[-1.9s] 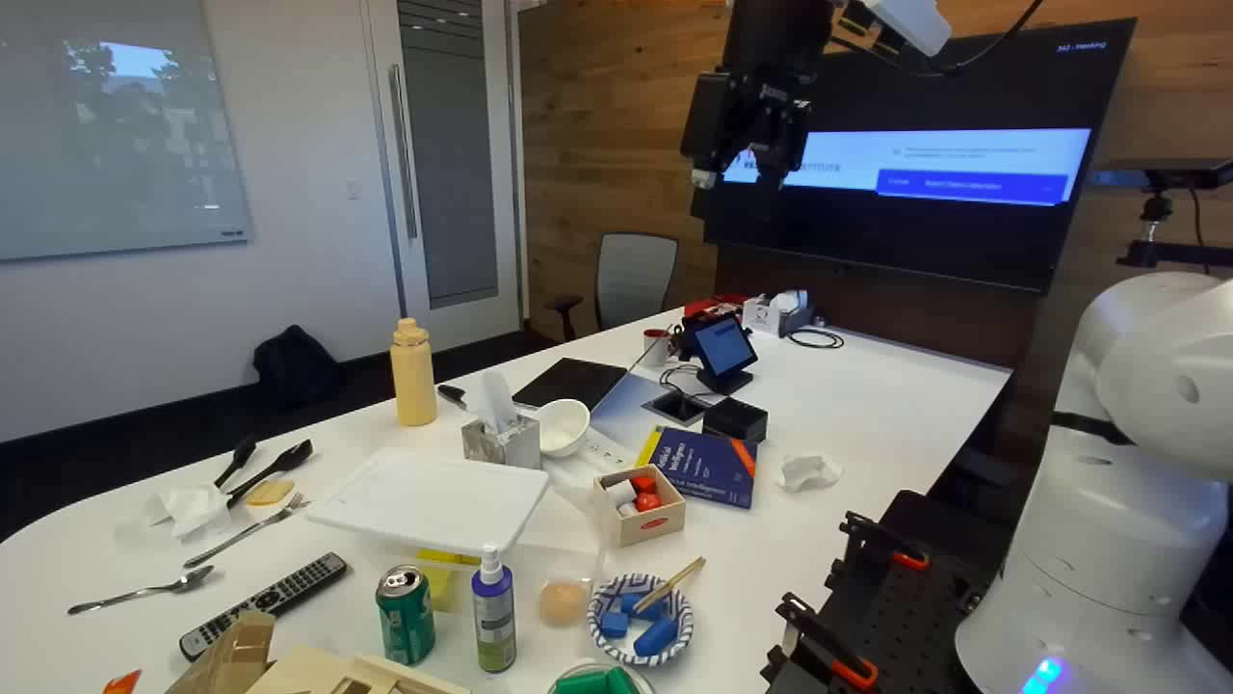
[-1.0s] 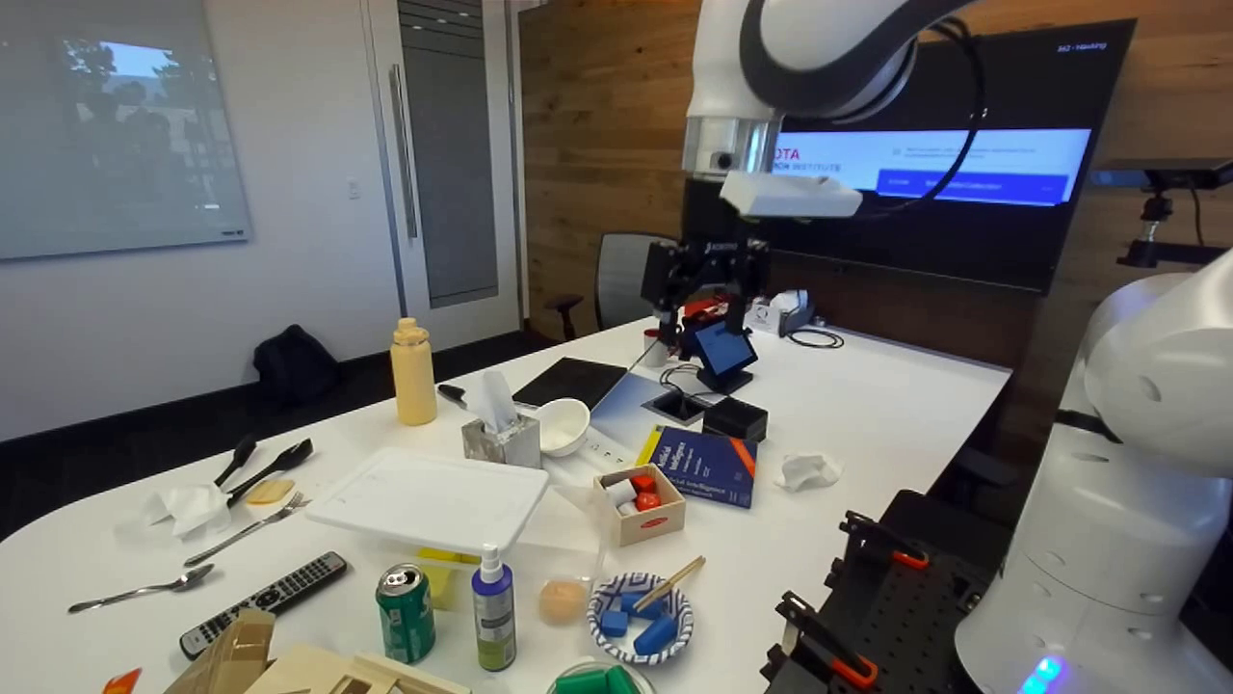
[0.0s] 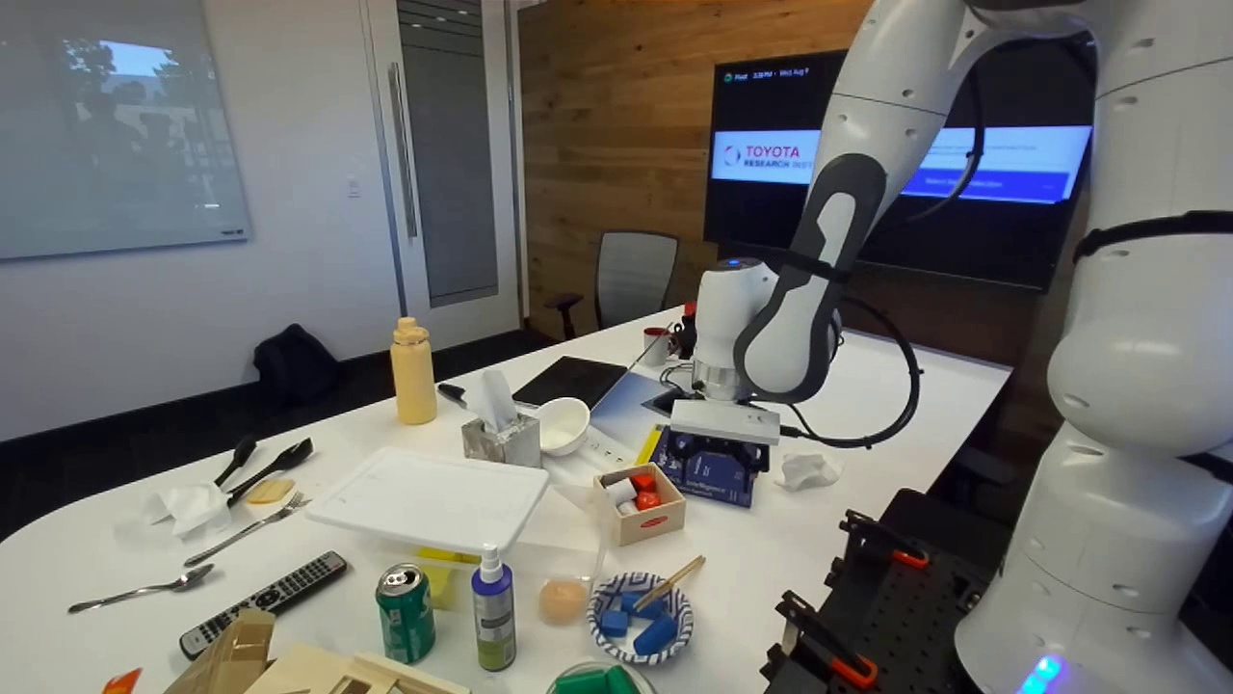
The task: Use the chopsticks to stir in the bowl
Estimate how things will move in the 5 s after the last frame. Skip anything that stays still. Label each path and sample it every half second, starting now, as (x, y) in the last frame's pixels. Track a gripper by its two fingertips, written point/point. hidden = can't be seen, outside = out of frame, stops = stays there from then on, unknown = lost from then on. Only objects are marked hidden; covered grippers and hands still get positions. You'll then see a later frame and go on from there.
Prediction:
wooden chopsticks: (669, 584) (669, 584) (669, 584) (669, 584) (669, 584) (669, 584) (659, 582) (667, 577) (674, 568) (636, 567) (618, 567)
gripper: (741, 489)/(685, 480) (737, 536)/(685, 520) (726, 551)/(679, 530) (720, 565)/(675, 541) (721, 576)/(677, 551) (708, 576)/(686, 562) (698, 569)/(693, 565) (698, 556)/(692, 553) (704, 517)/(698, 515) (653, 501)/(647, 499) (635, 460)/(629, 458)

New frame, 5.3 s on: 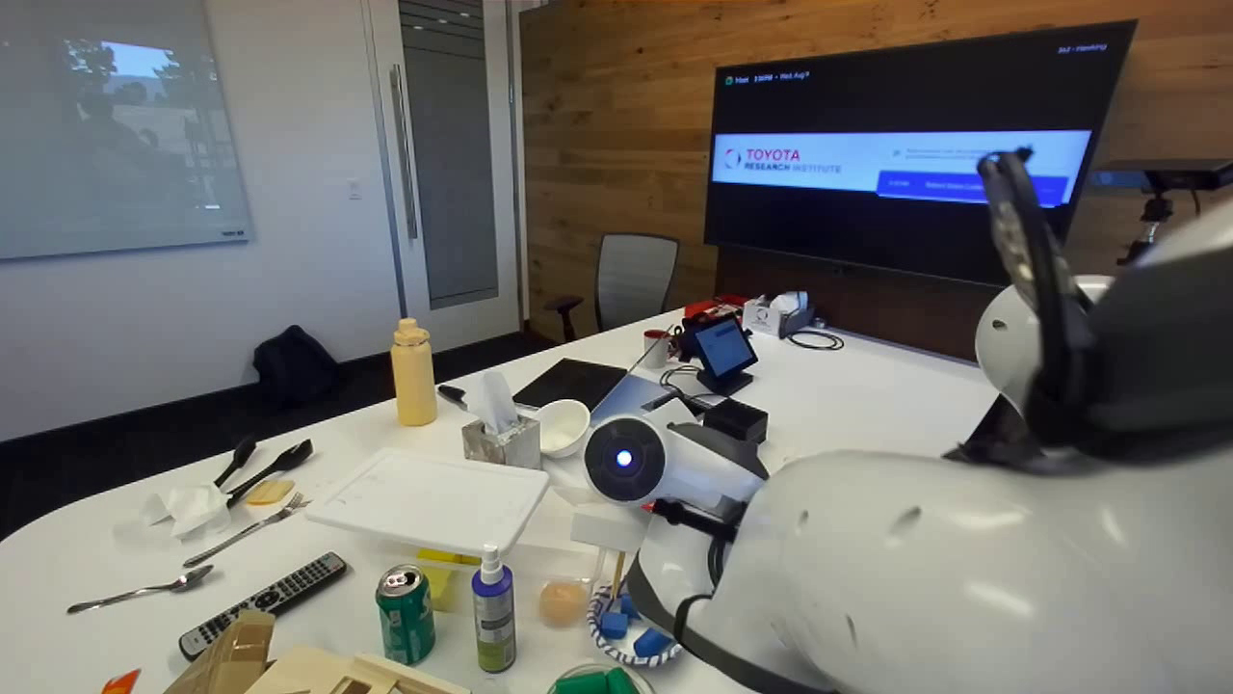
gripper: (641, 461)/(634, 459) (654, 468)/(648, 467) (652, 482)/(645, 482) (647, 487)/(640, 487) (648, 490)/(642, 490) (649, 492)/(642, 491) (646, 489)/(640, 488) (649, 472)/(643, 472) (657, 473)/(651, 473) (656, 484)/(649, 485) (647, 500)/(641, 500)

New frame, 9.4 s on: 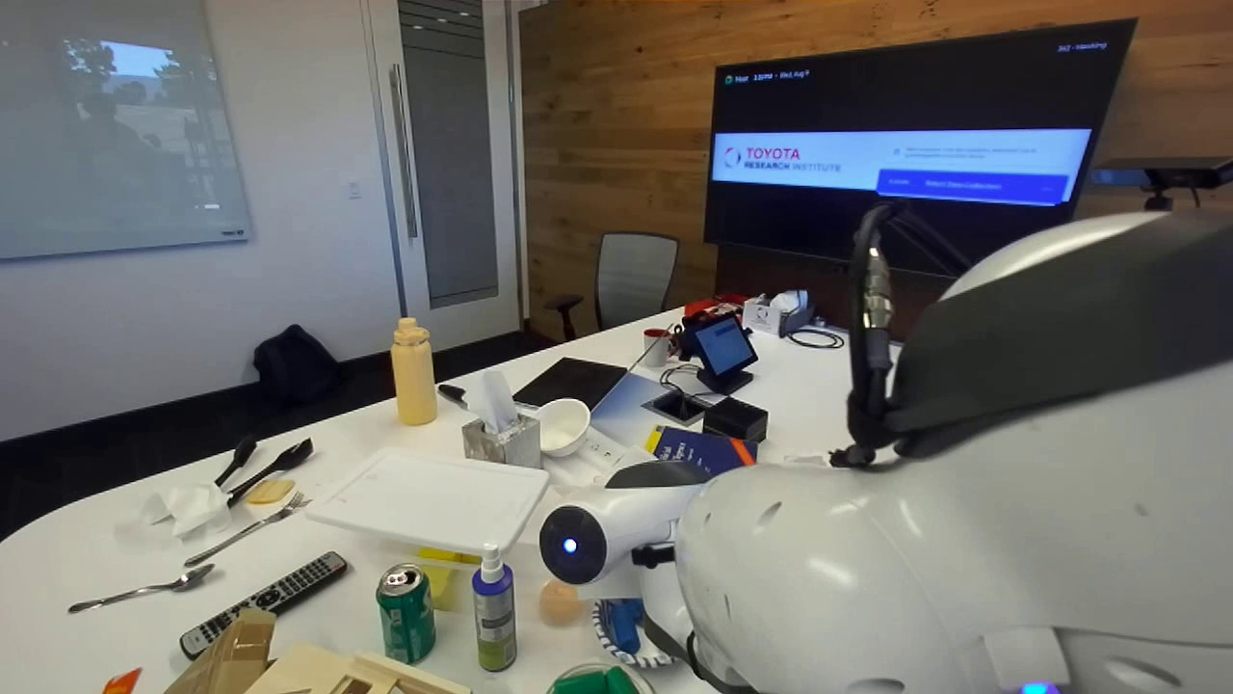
wooden chopsticks: hidden hidden hidden (661, 551) (673, 555) (685, 559) (670, 564) (653, 569) (655, 573) stops
blue and white patterned bowl: (644, 621) (640, 621) (638, 621) (640, 619) (642, 606) (645, 593) (643, 599) stops
blue block: (626, 611) (627, 606) (629, 601) (634, 601) (636, 592) (638, 583) (642, 589) (645, 596) stops
blue block: (624, 630) (621, 629) (618, 628) (618, 627) (627, 611) (635, 595) (635, 601) stops
gripper: (642, 493)/(635, 494) (634, 493)/(627, 493) (635, 488)/(629, 488) (674, 467)/(667, 466) (710, 489)/(704, 487) (716, 519)/(710, 516) (694, 519)/(689, 516) (689, 539)/(684, 536) (697, 548)/(692, 544) (703, 562)/(698, 558) (702, 563)/(697, 559)

